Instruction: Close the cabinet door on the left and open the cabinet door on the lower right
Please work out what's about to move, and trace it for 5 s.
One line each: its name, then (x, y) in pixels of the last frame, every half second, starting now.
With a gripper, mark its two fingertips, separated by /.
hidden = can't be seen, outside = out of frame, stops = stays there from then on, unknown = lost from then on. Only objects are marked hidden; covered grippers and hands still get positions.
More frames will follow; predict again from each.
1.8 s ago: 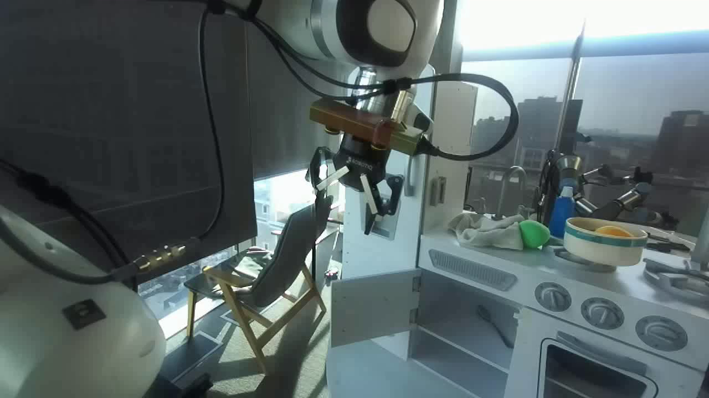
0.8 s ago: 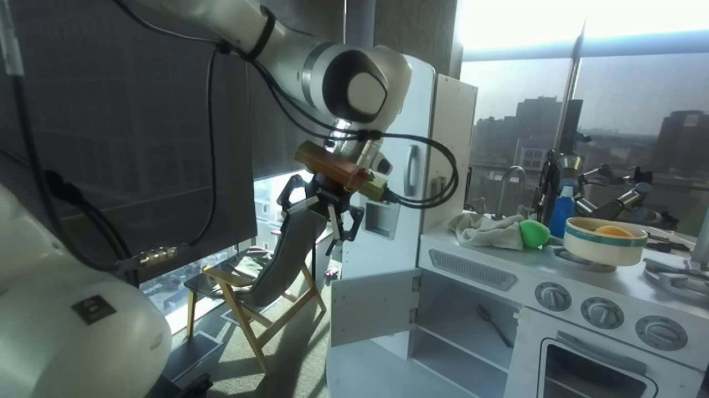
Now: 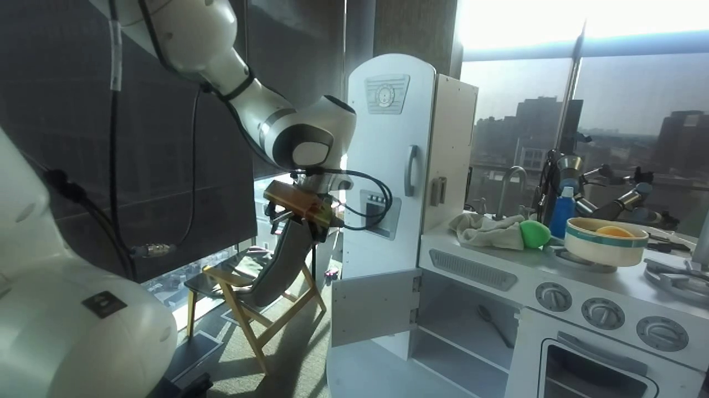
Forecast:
white square cabinet door: (376, 307) (376, 307) (376, 308) (381, 315) (396, 329) (414, 335) (423, 336) (422, 336) (430, 336) (443, 329) (456, 323)
gripper: (307, 250)/(275, 235) (319, 263)/(289, 249) (341, 271)/(314, 257) (367, 283)/(339, 265) (393, 298)/(365, 278) (410, 304)/(384, 281) (414, 301)/(391, 276) (409, 303)/(386, 278) (418, 329)/(397, 302) (450, 338)/(434, 306) (468, 352)/(455, 317)

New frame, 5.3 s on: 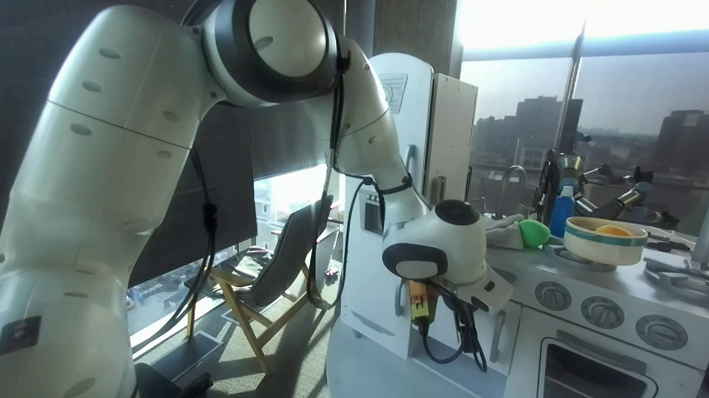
gripper: (467, 349)/(458, 314) (478, 383)/(457, 345) (450, 396)/(419, 365) (398, 358)/(365, 341) (365, 301)/(334, 295) (369, 287)/(339, 282) (390, 284)/(361, 276) (409, 293)/(381, 284) (410, 298)/(390, 291) (400, 299)/(395, 297) (397, 305)/(388, 301)

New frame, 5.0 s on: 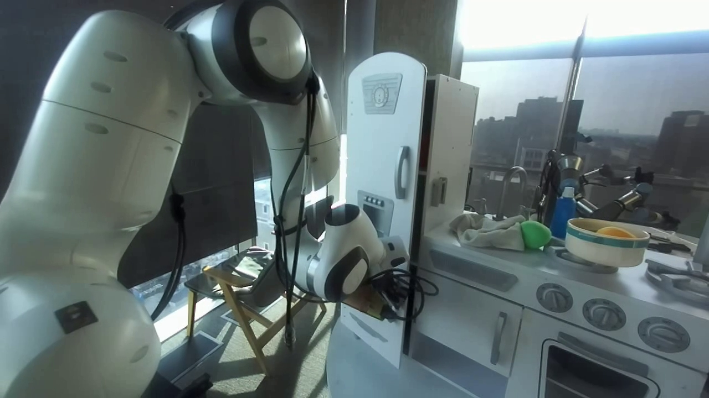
gripper: (397, 305)/(388, 301) (403, 324)/(375, 315) (451, 372)/(411, 360) (420, 320)/(385, 309) (387, 302)/(357, 289) (393, 285)/(367, 269) (407, 284)/(382, 263) (411, 284)/(390, 261) (413, 288)/(391, 265) (417, 312)/(393, 290) (408, 307)/(394, 295)

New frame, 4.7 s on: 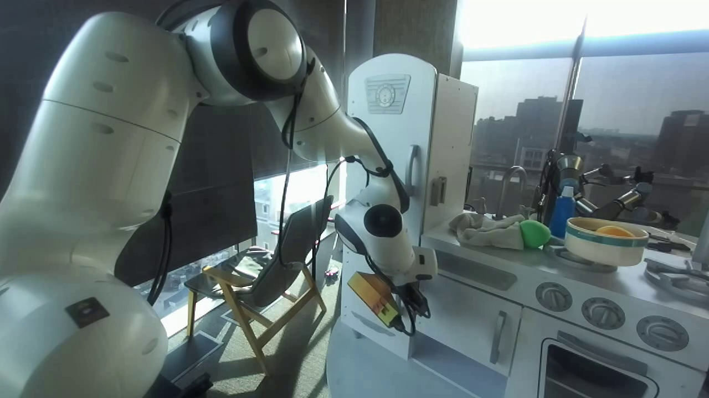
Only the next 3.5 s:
gripper: (415, 312)/(394, 292) (401, 303)/(393, 297) (399, 302)/(393, 298) (393, 305)/(387, 301) (402, 340)/(381, 325) (414, 378)/(382, 355) (427, 328)/(402, 303) (442, 298)/(419, 274)

